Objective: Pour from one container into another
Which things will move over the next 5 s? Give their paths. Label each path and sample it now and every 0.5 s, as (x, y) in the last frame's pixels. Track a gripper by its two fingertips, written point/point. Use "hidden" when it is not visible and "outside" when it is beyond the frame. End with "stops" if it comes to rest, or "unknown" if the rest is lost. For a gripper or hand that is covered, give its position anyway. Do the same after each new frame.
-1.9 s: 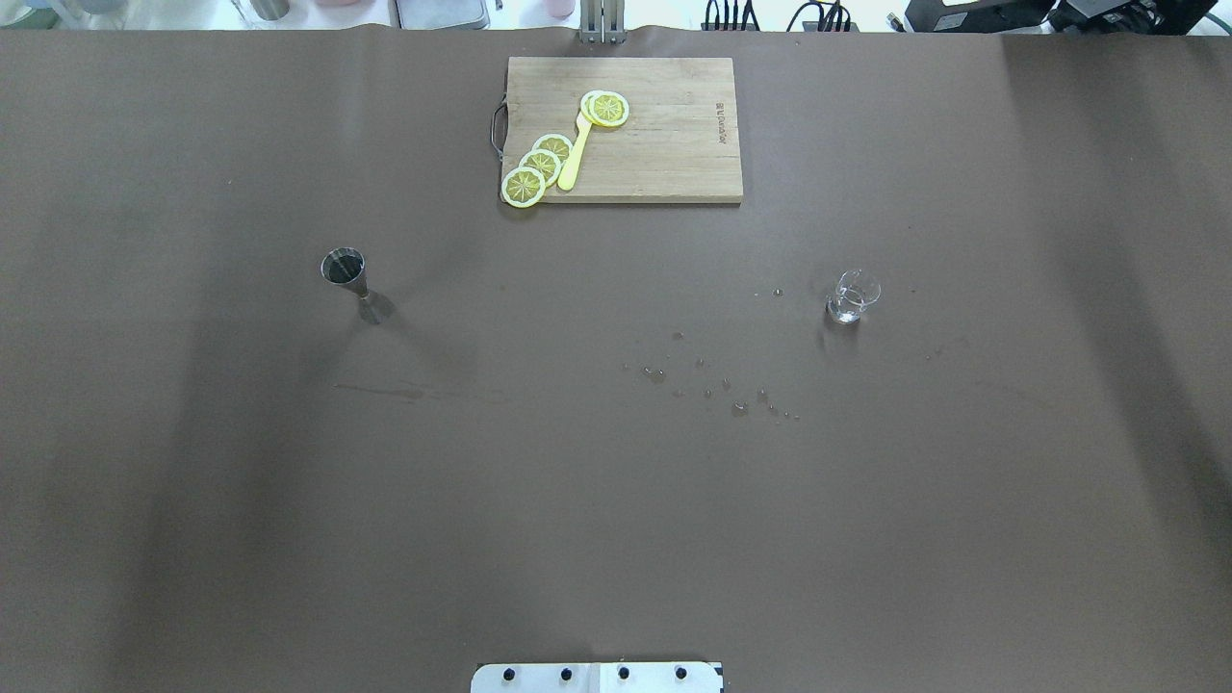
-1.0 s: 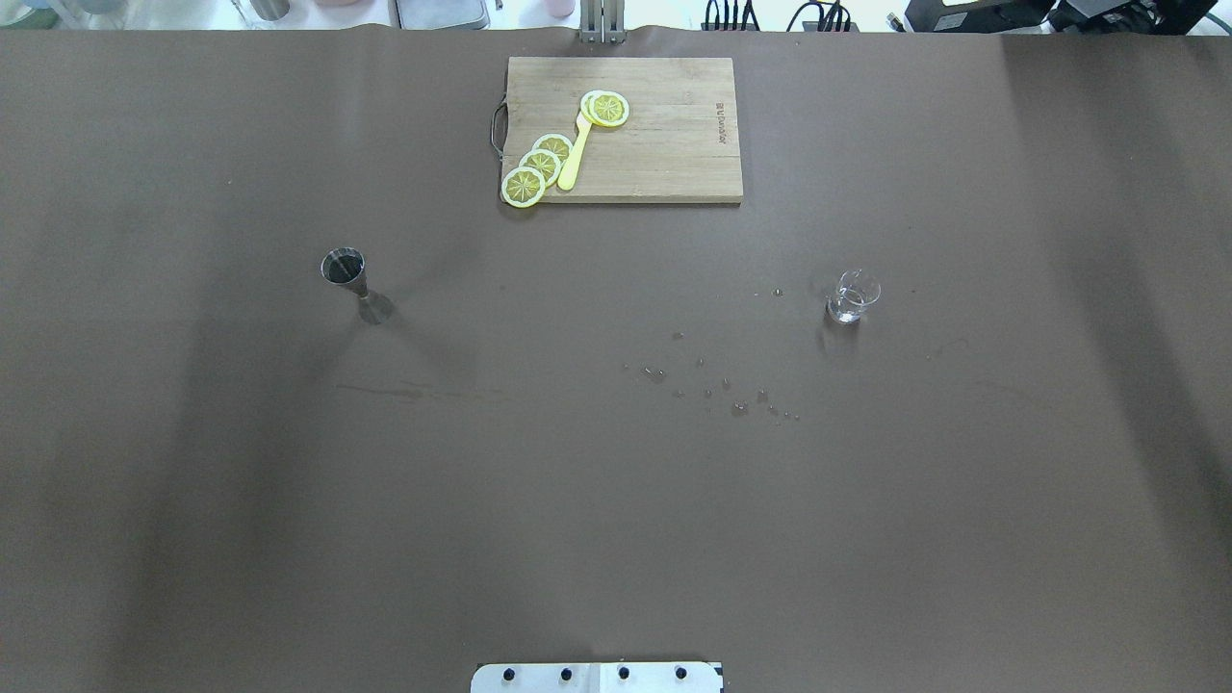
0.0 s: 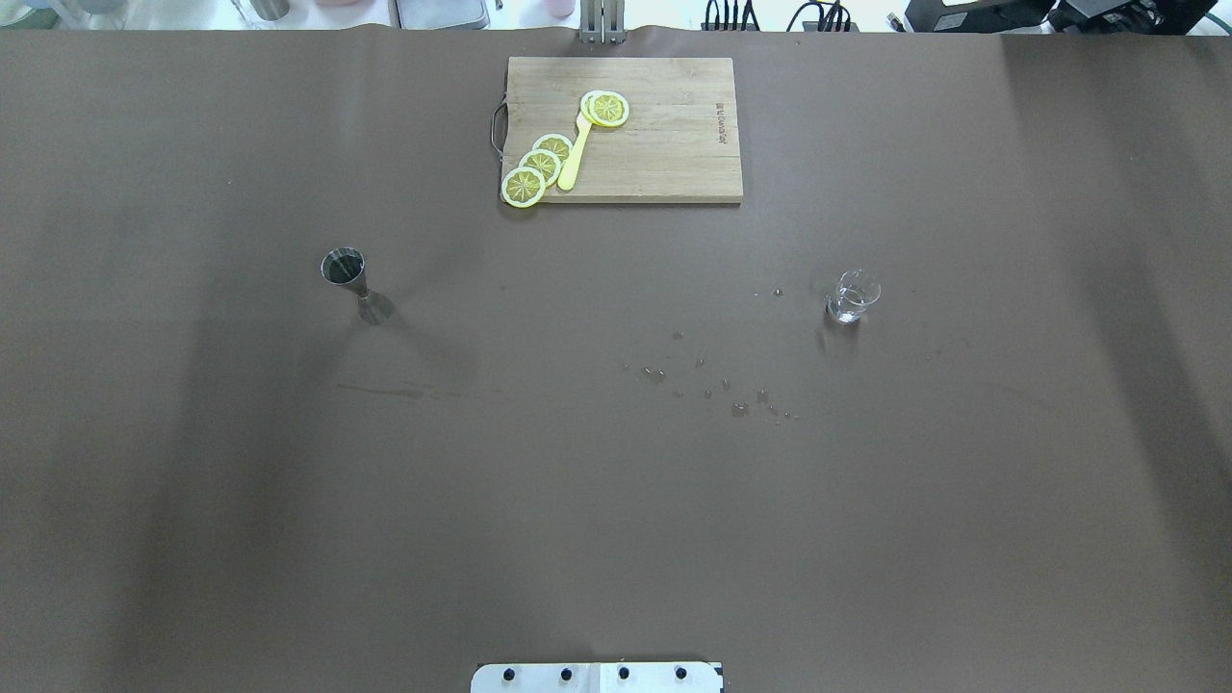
robot's right gripper: outside outside outside outside outside (1230, 191)/outside (1147, 211)/(1182, 165) (1068, 245)/(1096, 198) (1018, 286)/(1036, 232) (987, 322)/(999, 264) (962, 329)/(971, 268)

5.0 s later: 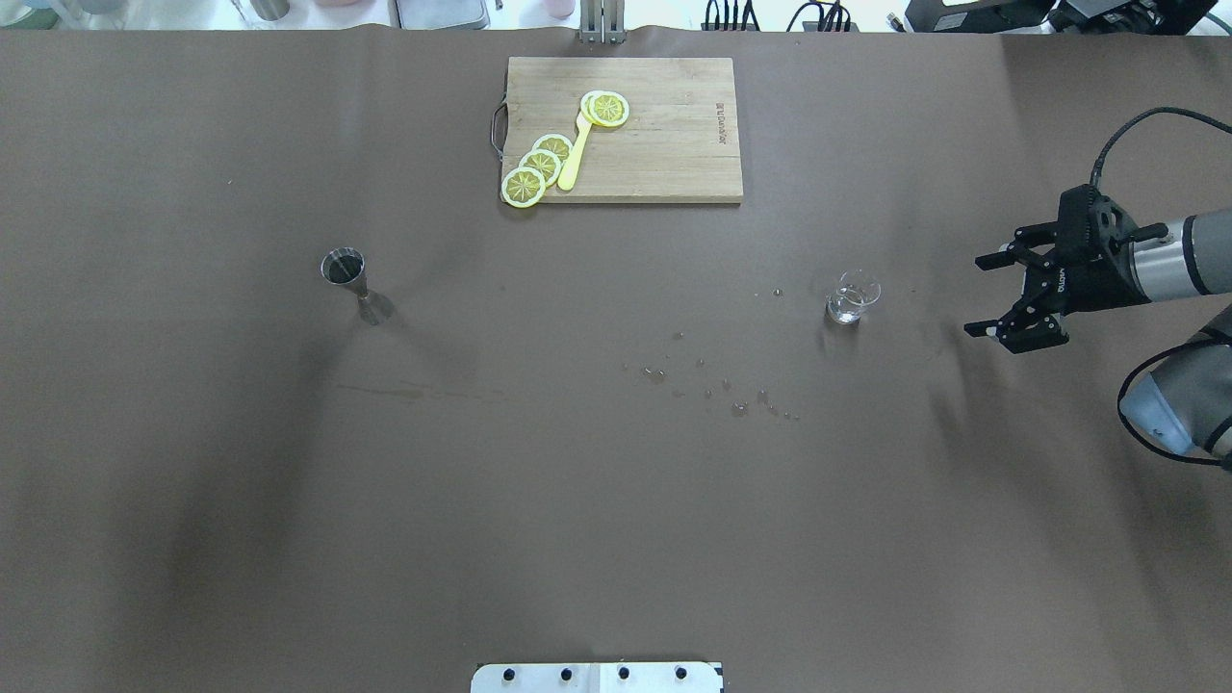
robot's left gripper: outside outside outside (25, 227)/(113, 204) (123, 233)/(211, 207) (206, 268)/(297, 248) (311, 336)/(400, 313) (298, 351)/(385, 327) (275, 334)/(364, 319) (286, 340)/(374, 328) (300, 355)/(381, 331)
robot's right gripper: (963, 329)/(972, 269) (956, 326)/(966, 266) (948, 324)/(958, 266) (947, 332)/(950, 270) (954, 344)/(951, 278) (931, 323)/(932, 258) (902, 327)/(899, 262) (892, 339)/(886, 275) (879, 332)/(873, 270) (874, 339)/(866, 277) (867, 344)/(858, 282)

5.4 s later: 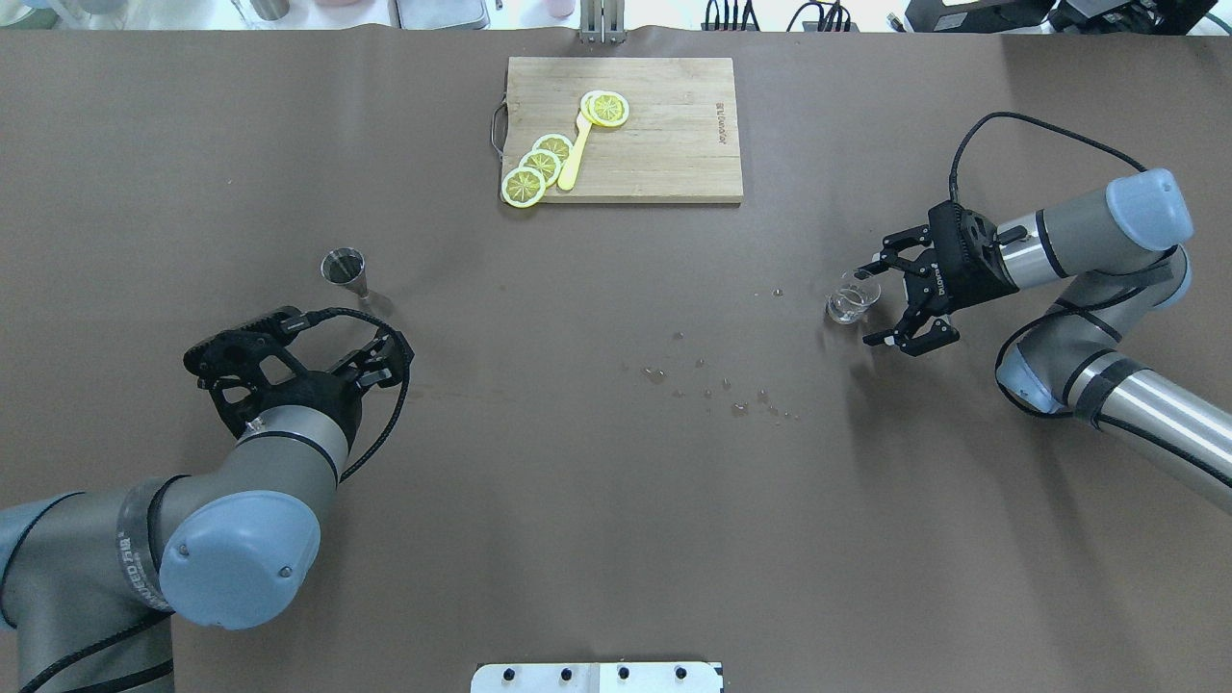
small clear glass cup: (853, 296) (853, 296) (853, 296) (853, 296) (853, 296) (853, 303) (853, 306) (859, 285) (869, 251) (875, 220) (856, 198)
robot's left gripper: (306, 368)/(384, 335) (311, 368)/(385, 337) (329, 354)/(402, 326) (332, 330)/(404, 304) (318, 325)/(390, 301) (309, 315)/(378, 286) (306, 296)/(374, 269) (316, 281)/(386, 257) (317, 283)/(383, 258) (319, 292)/(382, 267) (325, 293)/(382, 270)
robot's right gripper: (861, 341)/(852, 280) (856, 343)/(847, 283) (850, 342)/(841, 283) (847, 344)/(839, 288) (847, 344)/(839, 289) (844, 341)/(838, 294) (839, 334)/(835, 302) (843, 322)/(839, 290) (860, 284)/(858, 251) (859, 249)/(856, 214) (845, 225)/(844, 190)

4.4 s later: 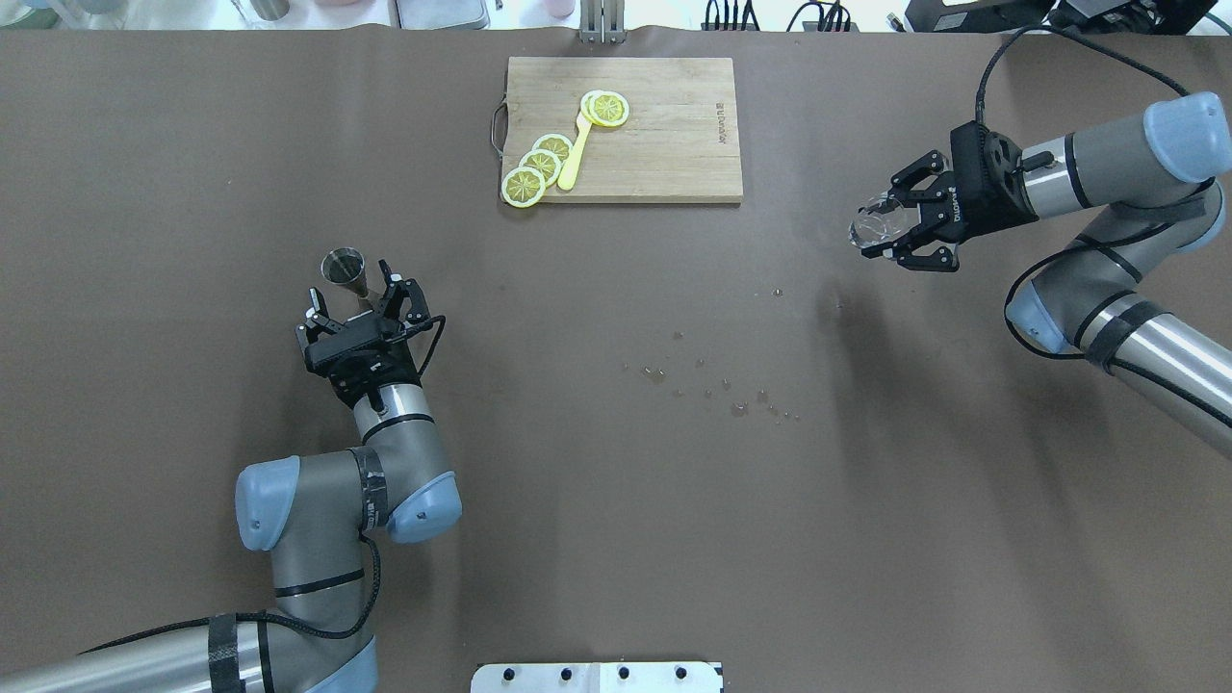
steel jigger: (356, 285) (356, 285) (356, 285) (356, 285) (355, 285) (355, 285) (351, 278) (344, 260) (343, 203) (394, 195) (490, 219)
small clear glass cup: (878, 223) (859, 202) (840, 180) (826, 162) (835, 166) (844, 171) (849, 173) stops
robot's left gripper: (317, 290)/(381, 265) (325, 293)/(382, 270) (328, 291)/(377, 270) (330, 289)/(373, 272) (328, 294)/(372, 277) (332, 294)/(376, 277) (345, 286)/(363, 279) (338, 265)/(355, 260) (336, 211)/(354, 207) (423, 214)/(442, 213) (494, 237)/(511, 241)
robot's right gripper: (859, 254)/(857, 219) (848, 228)/(847, 193) (821, 213)/(823, 176) (805, 199)/(807, 161) (816, 201)/(819, 163) (826, 210)/(828, 172) stops

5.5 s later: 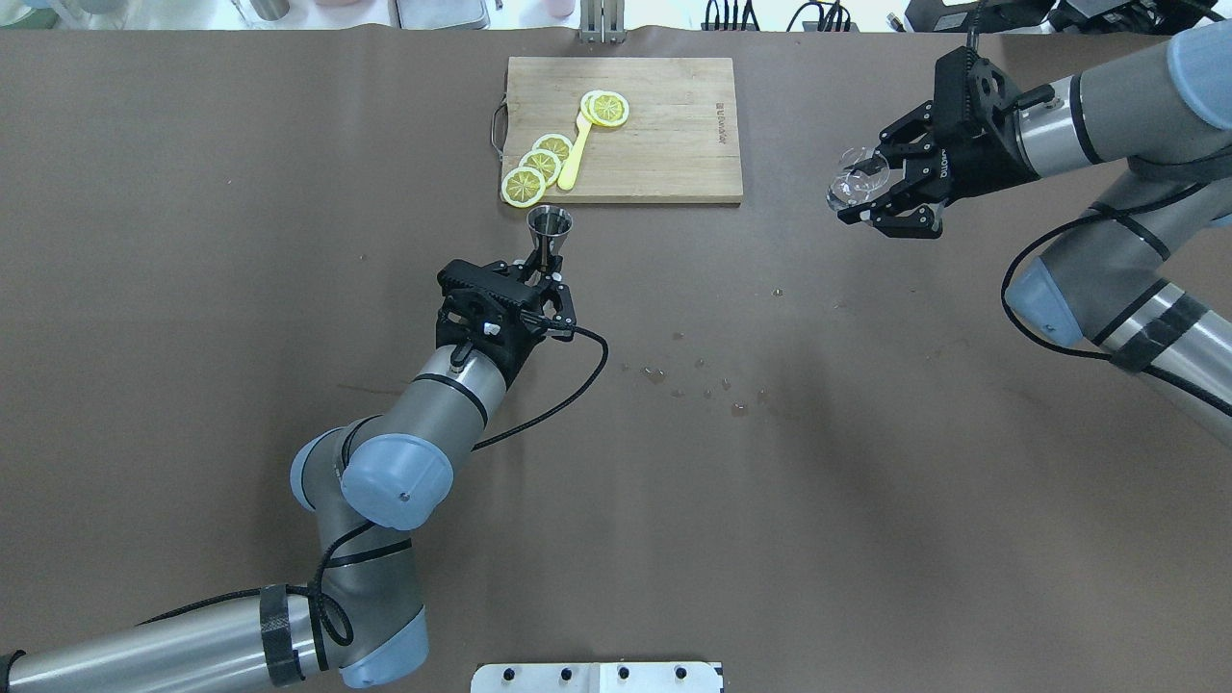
steel jigger: (551, 243) (586, 261) (622, 280) (648, 292) (665, 303) stops
small clear glass cup: (859, 179) (865, 175) (872, 172) (892, 181) (878, 195) (853, 228) (822, 248) (805, 257) (801, 273) (797, 284) (791, 286)
robot's left gripper: (542, 255)/(558, 261) (592, 275)/(606, 284) (612, 290)/(626, 301) (636, 295)/(648, 309) (654, 303)/(665, 319) stops
robot's right gripper: (837, 217)/(840, 180) (840, 217)/(843, 180) (849, 209)/(852, 172) (868, 216)/(872, 178) (855, 231)/(858, 192) (849, 267)/(850, 222) (802, 288)/(803, 240) (803, 307)/(805, 258) (807, 325)/(810, 276) stops

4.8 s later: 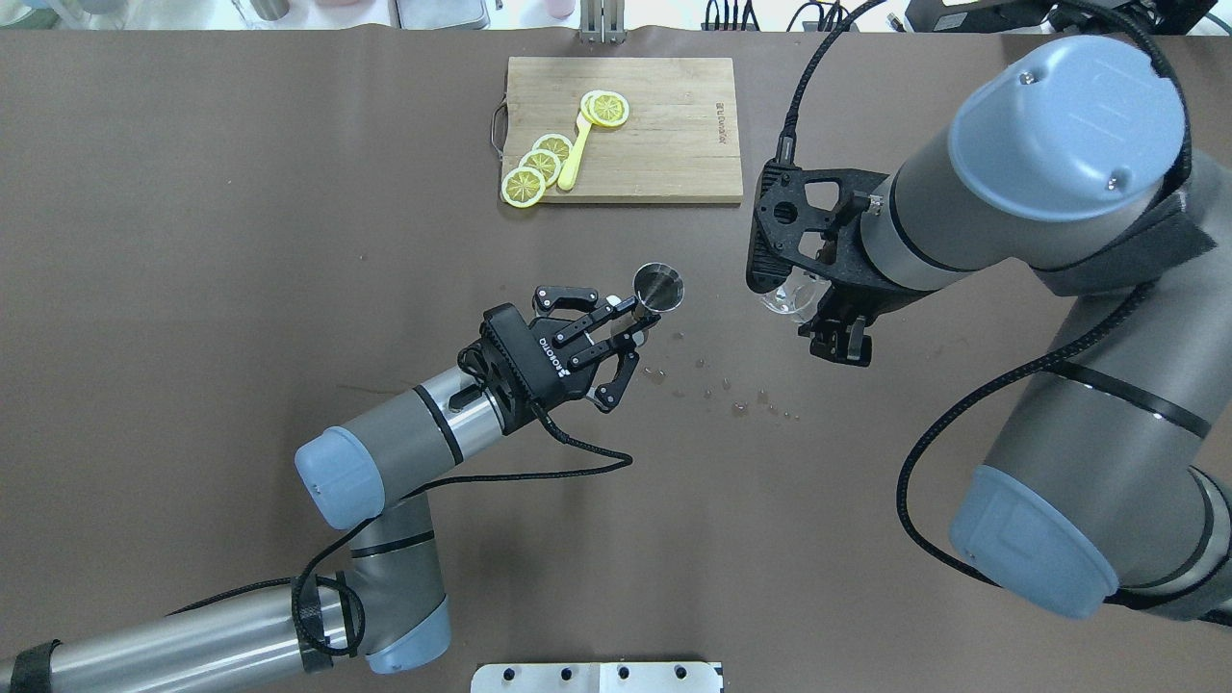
small clear glass cup: (793, 287) (787, 283) (781, 282) (769, 282) (742, 279) (739, 274) (739, 272) (735, 269) (727, 272) (715, 280) (706, 285)
robot's right gripper: (803, 329)/(807, 281) (802, 324)/(804, 276) (801, 323)/(802, 275) (790, 325)/(792, 277) (764, 316)/(767, 269) (762, 311)/(766, 264) (768, 310)/(772, 262) (762, 306)/(766, 257) (747, 313)/(752, 265) (741, 329)/(745, 282) (743, 331)/(746, 284)

